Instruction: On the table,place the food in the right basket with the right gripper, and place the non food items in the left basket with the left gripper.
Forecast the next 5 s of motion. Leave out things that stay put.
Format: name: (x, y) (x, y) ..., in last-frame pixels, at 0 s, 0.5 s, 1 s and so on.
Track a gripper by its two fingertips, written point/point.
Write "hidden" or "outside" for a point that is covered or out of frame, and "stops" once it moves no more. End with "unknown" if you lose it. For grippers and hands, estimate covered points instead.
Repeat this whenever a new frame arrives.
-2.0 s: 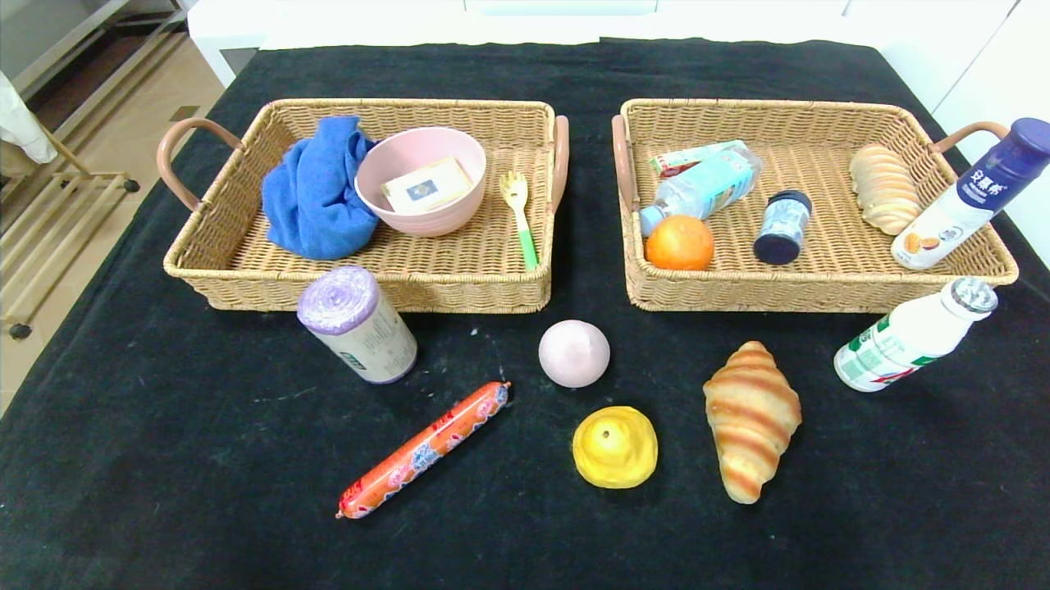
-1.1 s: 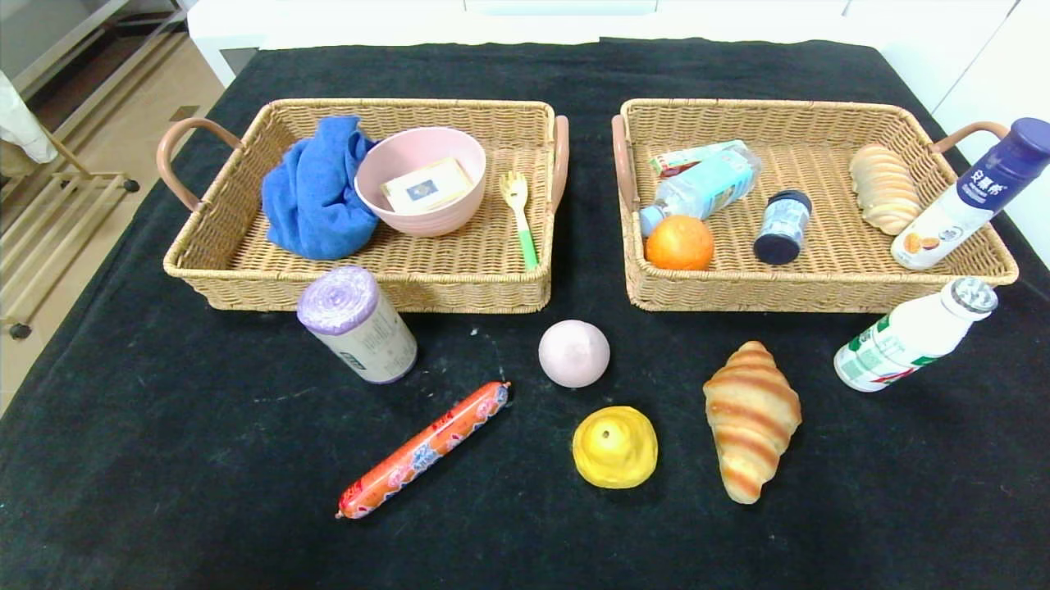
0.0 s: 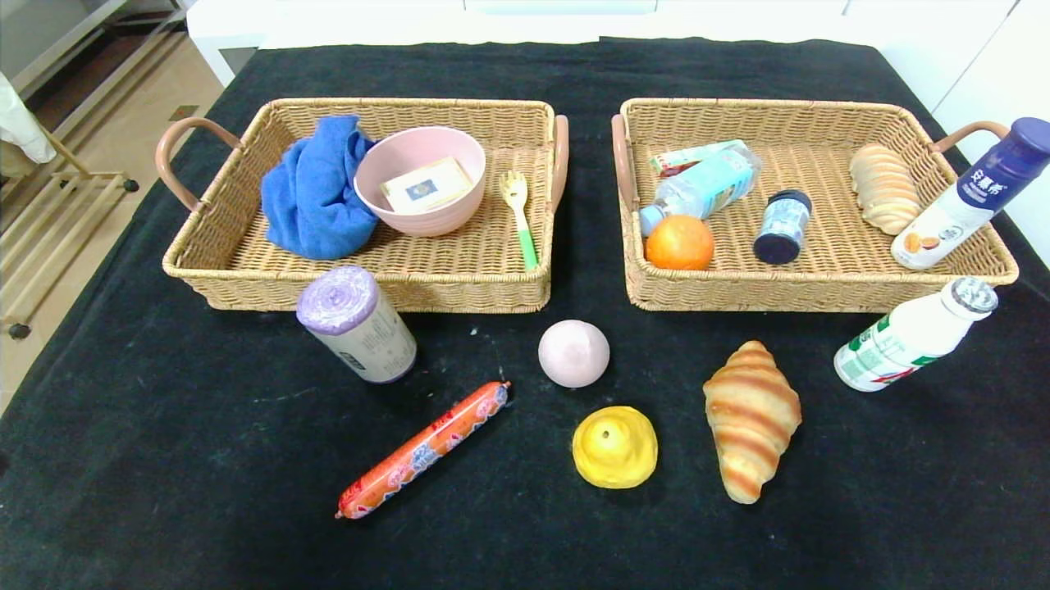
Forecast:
left gripper: outside (89, 328)/(10, 275) (186, 298)/(109, 248) (265, 321)/(189, 256) (323, 338)/(248, 262) stops
right gripper: outside outside outside outside (832, 331)/(924, 294) (795, 360)/(896, 327) (759, 387)/(867, 360) (734, 394)/(846, 375) (717, 390)/(829, 379) (700, 385)/(815, 380) (693, 385)/(806, 383)

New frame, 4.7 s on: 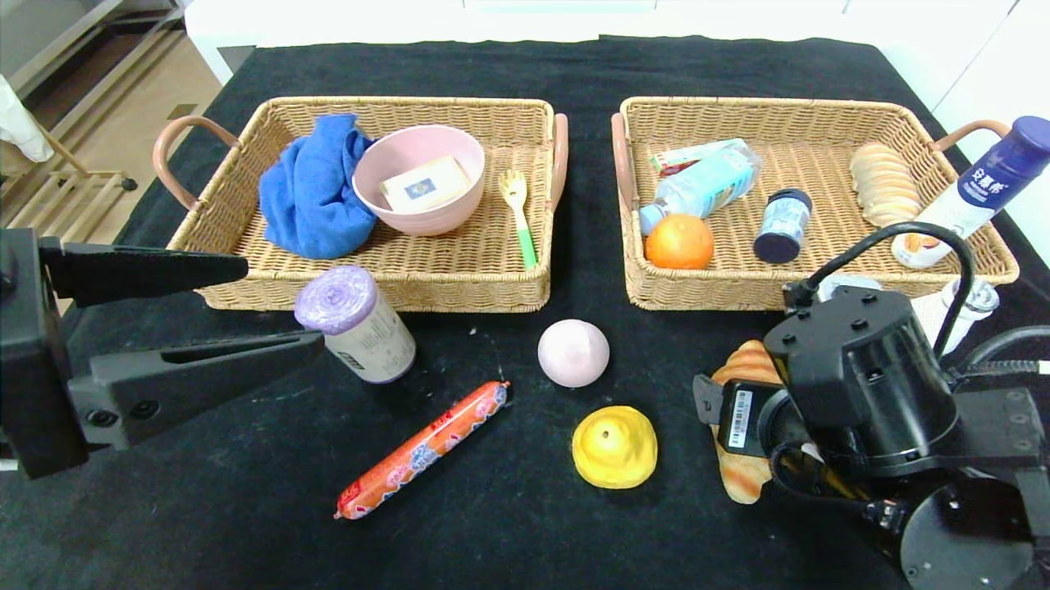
croissant: (751, 420) (751, 420) (751, 420) (750, 420) (750, 420) (750, 426) (752, 423) (769, 382) (794, 313) (825, 231) (858, 161)
right gripper: (694, 382)/(809, 380) (691, 387)/(804, 386) (690, 392)/(799, 392) (702, 396)/(784, 395) (714, 398)/(771, 397) (715, 403)/(772, 402) (718, 402)/(775, 397) (735, 365)/(790, 356) (759, 296)/(813, 289) (791, 212)/(844, 209) (828, 139)/(876, 139)

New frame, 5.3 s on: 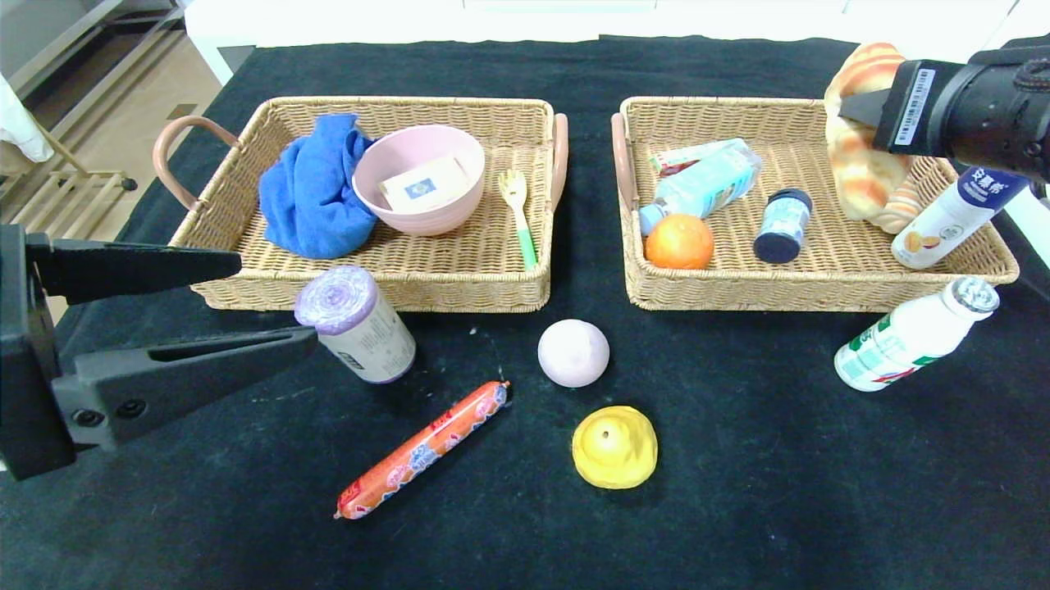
croissant: (868, 129) (849, 120) (831, 125) (822, 129) (818, 131) (802, 150) (835, 181) (851, 194) (847, 195) stops
right gripper: (840, 107)/(886, 108) (825, 100)/(869, 102) (805, 109)/(850, 111) (796, 114)/(840, 116) (783, 116)/(851, 118) (778, 116)/(857, 118) (775, 118)/(857, 119) (779, 118)/(861, 117) (806, 125)/(885, 119) (847, 145)/(922, 134) (880, 192)/(956, 174)

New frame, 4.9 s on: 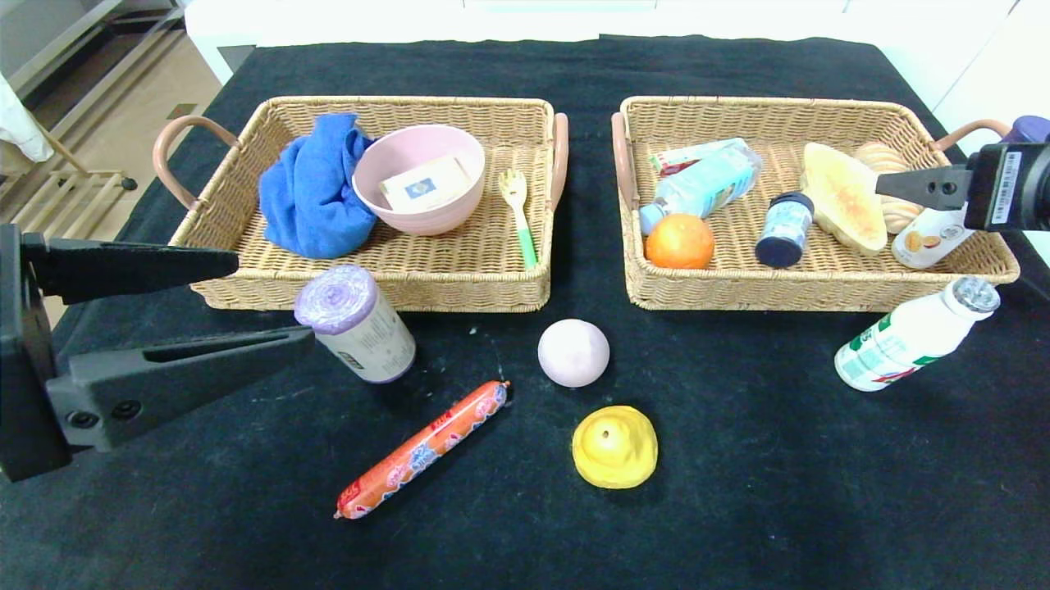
white bottle with green label: (911, 336) (911, 336) (911, 336) (911, 336) (911, 336) (911, 336) (911, 336) (912, 335) (929, 327) (946, 318) (960, 283)
right gripper: (876, 184)/(952, 166) (903, 248)/(984, 227) (886, 282)/(971, 270) (872, 295)/(958, 284) (858, 308)/(945, 298) (858, 309)/(937, 300) (860, 309)/(930, 301) (862, 308)/(925, 301) (876, 300)/(939, 292) (889, 292)/(954, 282) (904, 253)/(969, 245)

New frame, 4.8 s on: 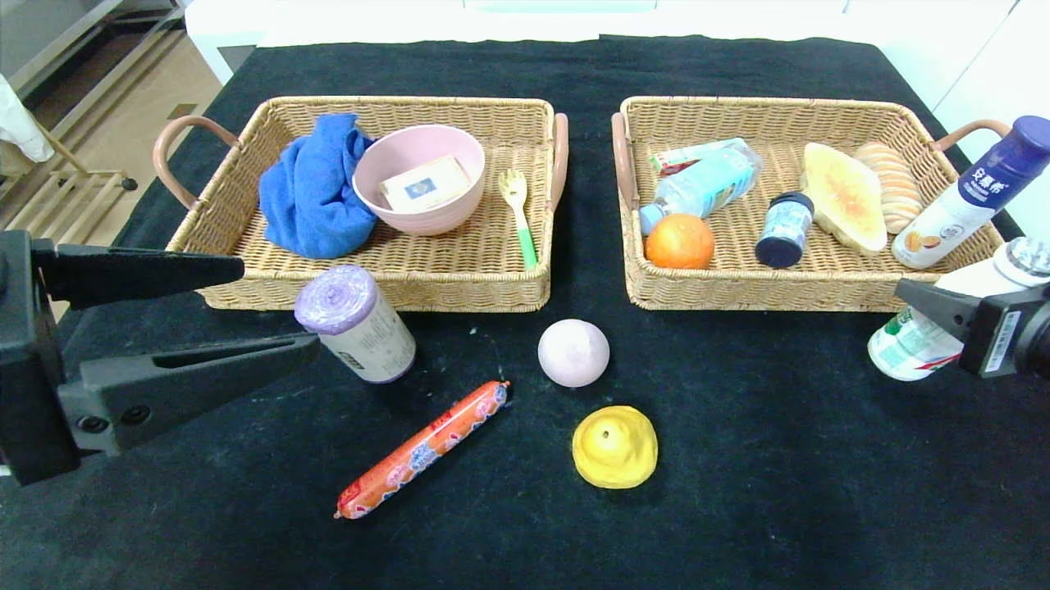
white bottle with green label: (956, 313) (965, 237) (953, 178) (911, 142) (870, 112) (836, 115) (818, 126) (800, 151) stops
right gripper: (897, 287)/(963, 277) (914, 202)/(977, 196) (907, 140)/(968, 138) (865, 114)/(921, 114) (825, 92)/(877, 94) (797, 96)/(848, 97) (781, 105)/(835, 107) (772, 106)/(847, 107) (783, 92)/(860, 91) (795, 77)/(872, 74) (786, 95)/(862, 87)

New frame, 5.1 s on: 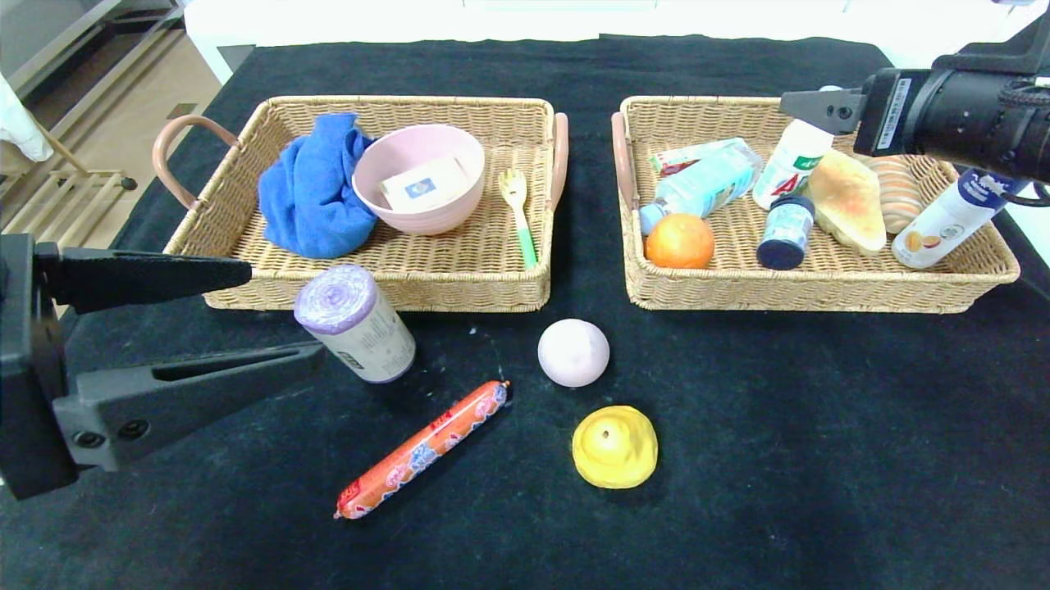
right gripper: (781, 103)/(856, 93) (742, 171)/(818, 149) (704, 263)/(785, 220) (656, 347)/(733, 285) (609, 414)/(686, 339) (575, 447)/(652, 365) (562, 464)/(639, 384) (559, 464)/(637, 391) (562, 461)/(632, 402) (566, 455)/(628, 409) (568, 452)/(630, 406)

